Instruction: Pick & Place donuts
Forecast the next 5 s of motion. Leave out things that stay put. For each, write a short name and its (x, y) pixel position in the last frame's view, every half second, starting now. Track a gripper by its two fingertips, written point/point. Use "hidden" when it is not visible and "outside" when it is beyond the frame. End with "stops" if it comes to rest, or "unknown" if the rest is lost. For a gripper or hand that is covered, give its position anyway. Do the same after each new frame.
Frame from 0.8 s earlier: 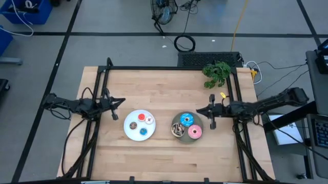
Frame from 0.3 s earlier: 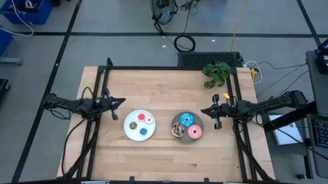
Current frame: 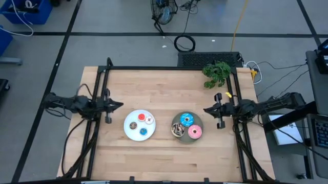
robot's left gripper: (125, 104)/(125, 104) (125, 102)/(125, 102) (128, 104)/(128, 104) (129, 105)/(129, 105) (130, 107)/(130, 107) stops

